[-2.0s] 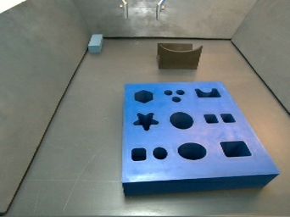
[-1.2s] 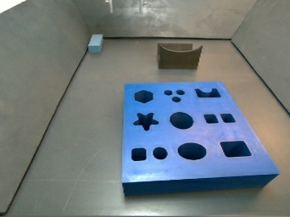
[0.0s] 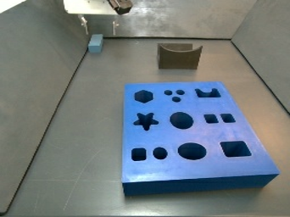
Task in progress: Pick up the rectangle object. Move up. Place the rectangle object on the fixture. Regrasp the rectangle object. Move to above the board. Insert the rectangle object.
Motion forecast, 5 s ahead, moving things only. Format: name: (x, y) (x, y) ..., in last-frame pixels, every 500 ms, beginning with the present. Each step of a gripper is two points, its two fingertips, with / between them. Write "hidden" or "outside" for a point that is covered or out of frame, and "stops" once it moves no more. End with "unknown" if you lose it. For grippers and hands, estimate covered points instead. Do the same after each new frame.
gripper: (114, 35)/(90, 34) (111, 39)/(88, 38) (110, 41)/(87, 40) (111, 42)/(88, 41) (119, 44)/(96, 43) (115, 42)/(93, 41) (114, 43)/(91, 42) (114, 45)/(92, 44) (109, 43)/(96, 43) stops

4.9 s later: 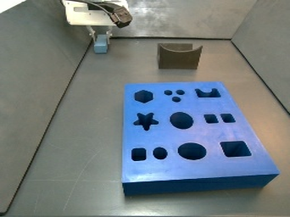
light blue rectangular block: (101, 43) (101, 42) (101, 37) (101, 33) (101, 30) (101, 29) (101, 28) (101, 28) (107, 25) (124, 14) (142, 2)
gripper: (108, 44)/(98, 44) (108, 42)/(98, 42) (109, 36)/(98, 37) (109, 32)/(98, 32) (108, 29)/(98, 29) (108, 27)/(98, 28) (108, 27)/(98, 28) (108, 27)/(98, 28) (115, 26)/(104, 26) (134, 15)/(122, 15) outside

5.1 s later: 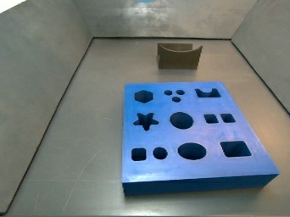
light blue rectangular block: (145, 0) (158, 0) (168, 1) (175, 1) (180, 6) (179, 28) (179, 43) (179, 47) stops
gripper: outside outside (175, 2)/(162, 2) (182, 2)/(168, 2) (187, 7)/(174, 7) (185, 32)/(173, 32) (185, 48)/(173, 48) (192, 48)/(166, 48) (196, 31)/(169, 31) (201, 12)/(171, 11) (208, 1)/outside

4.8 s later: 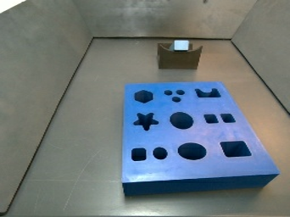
gripper: (206, 1)/outside (209, 2)/outside (208, 3)/outside (207, 3)/outside (205, 3)/outside (205, 2)/outside outside outside outside outside (197, 8)/(167, 7)

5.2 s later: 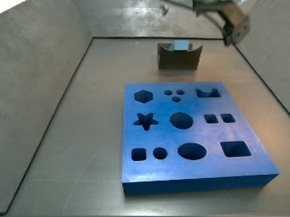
light blue rectangular block: (179, 48) (179, 48) hidden hidden hidden (186, 14) (185, 0) hidden hidden (169, 0) (149, 14)
gripper: (195, 18)/(166, 18) (192, 36)/(165, 37) (192, 48)/(166, 49) (185, 50)/(170, 51) (187, 39)/(175, 38) (192, 14)/(180, 13) outside outside outside outside (157, 19)/(135, 16)

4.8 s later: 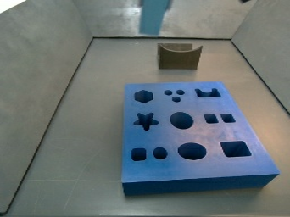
light blue rectangular block: (154, 10) (141, 21) (140, 23) (139, 25) (145, 33) (156, 41) (169, 42) (182, 43) (194, 44) (202, 49) (208, 54)
gripper: (165, 10)/(144, 7) (154, 22)/(131, 20) (154, 24)/(131, 22) (154, 25)/(130, 23) (160, 34)/(135, 32) (170, 46)/(143, 41) (184, 47)/(157, 42) (196, 47)/(170, 42) (207, 48)/(181, 43) (212, 53)/(186, 47) (220, 58)/(194, 52)

